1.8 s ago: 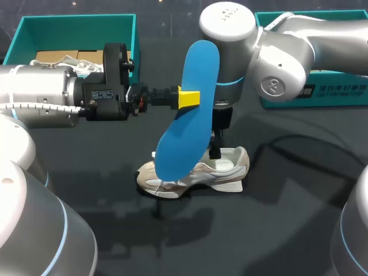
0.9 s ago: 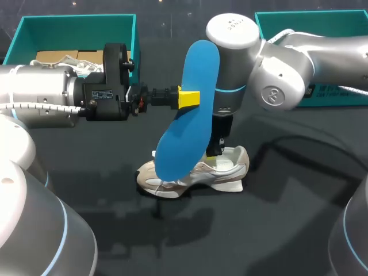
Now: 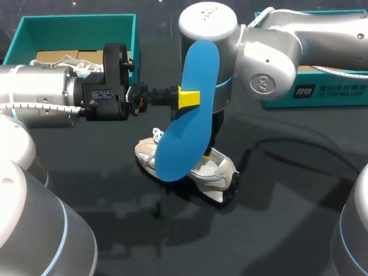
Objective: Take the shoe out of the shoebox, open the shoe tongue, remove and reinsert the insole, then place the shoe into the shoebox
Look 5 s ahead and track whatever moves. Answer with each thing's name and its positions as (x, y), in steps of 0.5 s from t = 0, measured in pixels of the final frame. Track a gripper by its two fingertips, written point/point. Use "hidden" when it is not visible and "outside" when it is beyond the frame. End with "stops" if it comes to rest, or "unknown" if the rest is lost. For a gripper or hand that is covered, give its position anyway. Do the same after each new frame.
beige and white sneaker: (187, 166) (192, 165) (197, 166) (202, 167) (206, 168) stops
blue and black insole: (190, 114) (190, 114) (191, 114) (191, 113) (191, 112) (191, 112) (191, 112) (191, 112) (191, 107) (192, 99) (195, 98)
robot's left gripper: (199, 97)/(199, 98) (199, 97)/(199, 98) (199, 97)/(199, 98) (199, 97)/(199, 98) (199, 97)/(199, 98) (199, 97)/(199, 98) (199, 97)/(199, 98) (199, 97)/(199, 98) (199, 97)/(199, 98) (199, 93)/(199, 94) (198, 85)/(198, 86)
robot's right gripper: (205, 159)/(206, 158) (206, 159)/(207, 158) (213, 162)/(215, 161) (217, 168)/(218, 168) (219, 170)/(221, 170) (220, 174)/(222, 174) (215, 176)/(227, 176) (209, 168)/(238, 164) (215, 159)/(243, 157) (226, 134)/(253, 138) (240, 129)/(263, 138)

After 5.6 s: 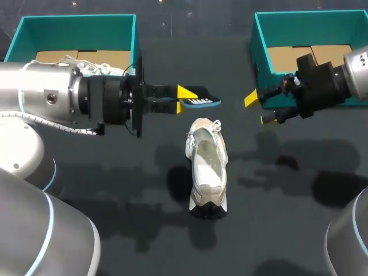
blue and black insole: (199, 97) (191, 97) (194, 108) (200, 110) (205, 111) (211, 111) (213, 113) (215, 113) (217, 114) (219, 118) (220, 121)
robot's left gripper: (197, 100)/(197, 102) (197, 107)/(197, 109) (201, 121)/(201, 122) (207, 124)/(207, 125) (214, 123)/(214, 124) (220, 122)/(219, 123) (222, 124)/(222, 124) (223, 125)/(222, 126) (212, 110)/(208, 124) (188, 94)/(177, 118) (183, 80)/(167, 106)
robot's right gripper: (245, 105)/(260, 120) (244, 98)/(259, 114) (235, 91)/(245, 109) (223, 91)/(230, 112) (214, 97)/(218, 110) (210, 104)/(212, 114) (207, 109)/(208, 115) (208, 112)/(208, 113) (212, 118)/(212, 119) (215, 123)/(215, 124) (215, 123)/(215, 124)

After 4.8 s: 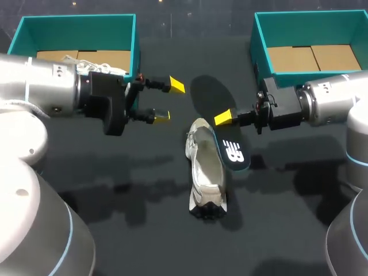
robot's left gripper: (182, 92)/(170, 116) (189, 74)/(166, 100) (199, 52)/(170, 76) (222, 50)/(188, 68) (233, 56)/(196, 63) (241, 60)/(203, 61) (247, 58)/(209, 58) (238, 52)/(199, 58) (222, 54)/(183, 66) (209, 59)/(173, 76) (204, 62)/(172, 83)

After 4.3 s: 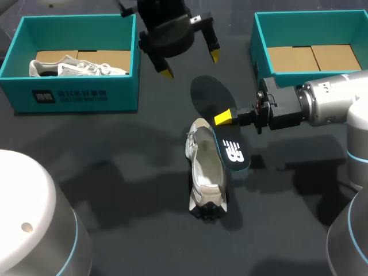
blue and black insole: (220, 121) (220, 121) (220, 121) (220, 121) (220, 121) (219, 119) (214, 122) (211, 123) (209, 124) (207, 125) (205, 126)
robot's left gripper: (211, 61)/(174, 76) (207, 58)/(174, 78) (198, 69)/(169, 92) (190, 70)/(167, 97) (186, 81)/(168, 106) (183, 86)/(171, 111) (193, 92)/(187, 118) (201, 100)/(197, 119) (206, 108)/(205, 119) (207, 111)/(206, 118) (209, 112)/(208, 117)
robot's right gripper: (214, 122)/(214, 124) (214, 122)/(214, 124) (214, 122)/(214, 124) (214, 122)/(214, 124) (214, 122)/(214, 124) (214, 120)/(214, 121) (207, 122)/(207, 124) (206, 122)/(206, 124) (202, 123)/(202, 124) (200, 124)/(200, 125) (199, 125)/(199, 126)

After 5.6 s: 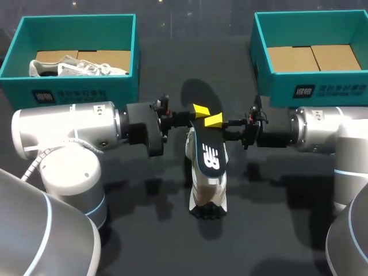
blue and black insole: (205, 126) (193, 136) (185, 143) (181, 147) (181, 155) (184, 164) (192, 170) (191, 169) (189, 172) (191, 175) (194, 179)
robot's left gripper: (208, 114)/(208, 116) (199, 122)/(199, 123) (185, 126)/(185, 127) (184, 132)/(183, 134) (191, 148)/(190, 150) (187, 150)/(187, 152) (197, 163)/(197, 165) (195, 164)/(195, 166) (193, 168)/(193, 170) (194, 170)/(194, 172) (198, 175)/(197, 177)
robot's right gripper: (204, 124)/(204, 131) (231, 128)/(229, 140) (236, 134)/(235, 142) (248, 147)/(250, 140) (255, 162)/(255, 144) (267, 176)/(265, 148) (257, 185)/(257, 154) (252, 192)/(250, 162) (240, 191)/(238, 163) (232, 194)/(232, 166) (235, 192)/(236, 164)

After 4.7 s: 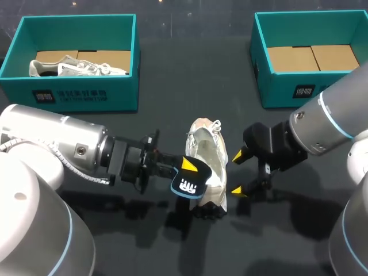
blue and black insole: (192, 177) (195, 181) (198, 180) (203, 178) (209, 176) (209, 174) (210, 172) (211, 170) (211, 169) (209, 168) (209, 166)
robot's left gripper: (196, 173)/(195, 175) (200, 177)/(199, 179) (204, 177)/(203, 179) (211, 177)/(211, 179) (217, 177)/(216, 179) (217, 173)/(216, 176) (215, 173)/(216, 175) (218, 173)/(218, 175) (217, 171)/(217, 173) (215, 172)/(215, 174) (212, 171)/(213, 173)

